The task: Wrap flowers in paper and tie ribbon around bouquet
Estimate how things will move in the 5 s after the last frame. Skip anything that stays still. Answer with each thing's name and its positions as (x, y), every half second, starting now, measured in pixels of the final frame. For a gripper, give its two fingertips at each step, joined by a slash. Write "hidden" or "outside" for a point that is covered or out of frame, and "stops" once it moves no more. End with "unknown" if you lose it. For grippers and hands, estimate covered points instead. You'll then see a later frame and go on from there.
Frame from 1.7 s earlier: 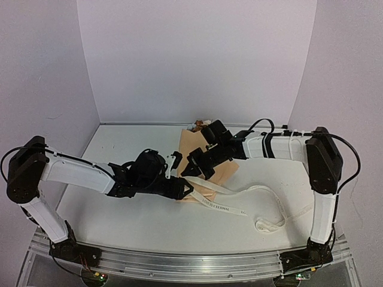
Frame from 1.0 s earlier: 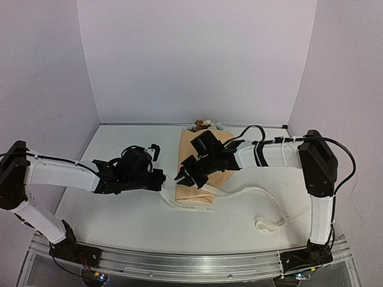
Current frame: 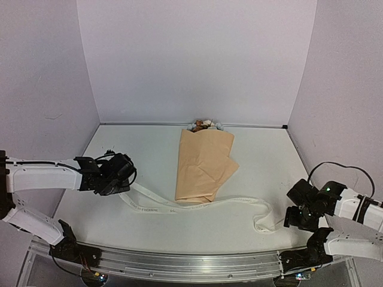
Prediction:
cream printed ribbon: (206, 207) (203, 206) (201, 205) (193, 206) (186, 206) (184, 197) (189, 206) (190, 209) stops
left gripper: (130, 187)/(127, 190) (125, 187)/(121, 190) (122, 186)/(117, 189) (108, 181)/(104, 184) (98, 177)/(94, 181) (95, 168)/(92, 172) (114, 189)/(109, 192) (112, 188)/(108, 191) (100, 194)/(97, 196) (75, 189)/(72, 191) (64, 187)/(61, 190)
right gripper: (284, 226)/(299, 228) (282, 220)/(296, 230) (285, 215)/(293, 223) (291, 216)/(294, 219) (300, 211)/(302, 212) (299, 209)/(302, 210) (303, 209)/(306, 209) (307, 209)/(309, 210) (305, 209)/(307, 209) (315, 202)/(318, 202) (321, 198)/(323, 198)

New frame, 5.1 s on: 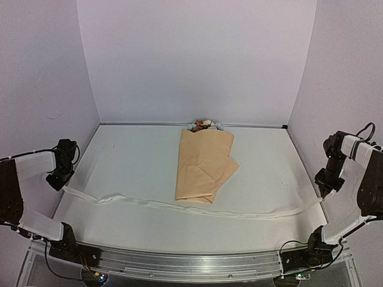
paper-wrapped flower bouquet: (203, 161) (203, 161) (203, 161) (203, 161) (203, 161) (203, 161) (202, 160) (201, 161) (200, 166) (199, 180) (199, 187)
left gripper: (62, 188)/(59, 191) (56, 188)/(53, 191) (94, 174)/(90, 172) (132, 161)/(127, 153) (159, 159)/(153, 152) (179, 168)/(172, 170) (186, 172)/(180, 176) (185, 174)/(181, 176) (185, 177)/(181, 179) (182, 192)/(178, 194) (173, 190)/(163, 197)
right gripper: (321, 197)/(324, 198) (321, 192)/(324, 193) (291, 185)/(299, 190) (260, 178)/(273, 187) (238, 175)/(251, 184) (221, 175)/(230, 182) (215, 175)/(221, 179) (215, 175)/(220, 176) (214, 180)/(219, 180) (215, 197)/(221, 197) (217, 200)/(228, 205)

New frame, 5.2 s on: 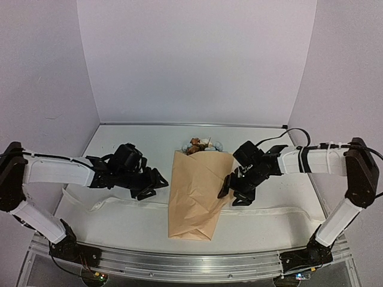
cream printed ribbon: (193, 209) (193, 209) (193, 209) (194, 208) (196, 208) (198, 208) (200, 207) (204, 205) (216, 203) (233, 201) (238, 202)
left gripper: (169, 184)/(156, 194) (116, 212)/(113, 207) (93, 213)/(94, 204) (97, 189)/(96, 187) (101, 169)/(99, 171) (104, 162)/(102, 165) (105, 156)/(103, 159) (112, 147)/(111, 150) (152, 140)/(150, 143) (232, 172)/(230, 175) (250, 197)/(248, 200)
right gripper: (218, 197)/(232, 205) (238, 199)/(256, 205) (256, 201)/(275, 207) (272, 204)/(290, 212) (285, 206)/(303, 217) (295, 206)/(310, 224) (306, 209)/(316, 226) (305, 206)/(314, 214) (298, 193)/(303, 195) (294, 188)/(297, 190) (294, 178)/(297, 180)

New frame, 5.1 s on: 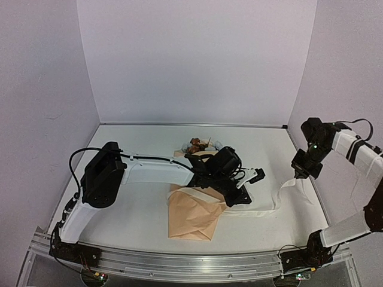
paper-wrapped flower bouquet: (199, 187) (200, 187) (200, 188) (200, 188) (200, 188) (208, 190) stops
cream printed ribbon: (238, 202) (234, 199) (230, 196) (227, 194) (223, 192) (237, 182) (235, 195) (233, 203) (233, 202) (237, 204) (238, 204)
left gripper: (251, 200)/(249, 203) (259, 193)/(257, 196) (267, 185)/(266, 188) (262, 178)/(260, 181) (252, 181)/(250, 184) (260, 142)/(258, 146) (255, 173)/(253, 177) (253, 170)/(250, 173) (198, 202)/(194, 206) (199, 201)/(195, 205) (192, 201)/(190, 204)
right gripper: (294, 177)/(297, 178) (277, 158)/(280, 160) (260, 140)/(263, 141) (252, 132)/(255, 133) (248, 131)/(251, 132) (248, 137)/(251, 139) (244, 145)/(247, 147) (242, 148)/(245, 149) (230, 145)/(232, 147) (254, 151)/(256, 153) (260, 155)/(262, 158)

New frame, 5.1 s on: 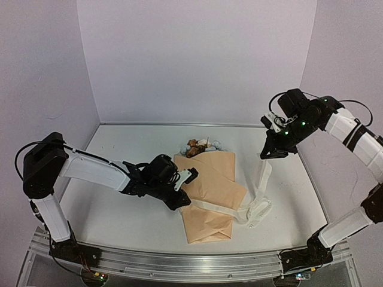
cream printed ribbon: (238, 204) (237, 202) (234, 203) (228, 201) (225, 208) stops
left gripper: (191, 202)/(189, 204) (190, 189)/(188, 192) (191, 175)/(189, 178) (193, 178)/(190, 181) (191, 179)/(188, 183) (192, 183)/(188, 187) (190, 183)/(187, 189) (190, 182)/(186, 189) (190, 181)/(187, 188) stops
right gripper: (260, 156)/(262, 159) (256, 158)/(257, 161) (243, 144)/(245, 147) (206, 151)/(208, 153) (216, 180)/(229, 187) (204, 177)/(218, 185) (203, 175)/(208, 179) (201, 174)/(205, 178) (197, 172)/(205, 180) (195, 172)/(203, 181) (200, 171)/(203, 174)

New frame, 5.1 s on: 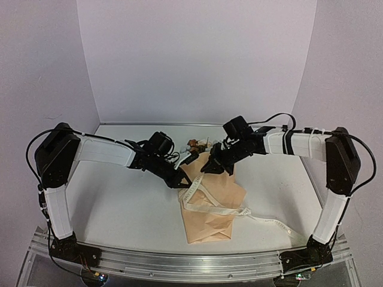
left gripper: (192, 184)/(189, 187) (192, 181)/(190, 184) (193, 179)/(191, 182) (194, 181)/(192, 183) (194, 184)/(192, 187) (194, 186)/(192, 189) (193, 189)/(191, 191) (190, 191)/(189, 194) (190, 196)/(188, 198) (199, 202)/(196, 205) (198, 211)/(195, 213)
right gripper: (200, 171)/(203, 173) (192, 177)/(195, 179) (201, 191)/(204, 193) (207, 196)/(210, 198) (206, 195)/(209, 196) (203, 200)/(206, 200) (202, 201)/(205, 202) (202, 200)/(205, 202) (205, 193)/(208, 194) (215, 194)/(222, 196) (221, 198)/(229, 199)

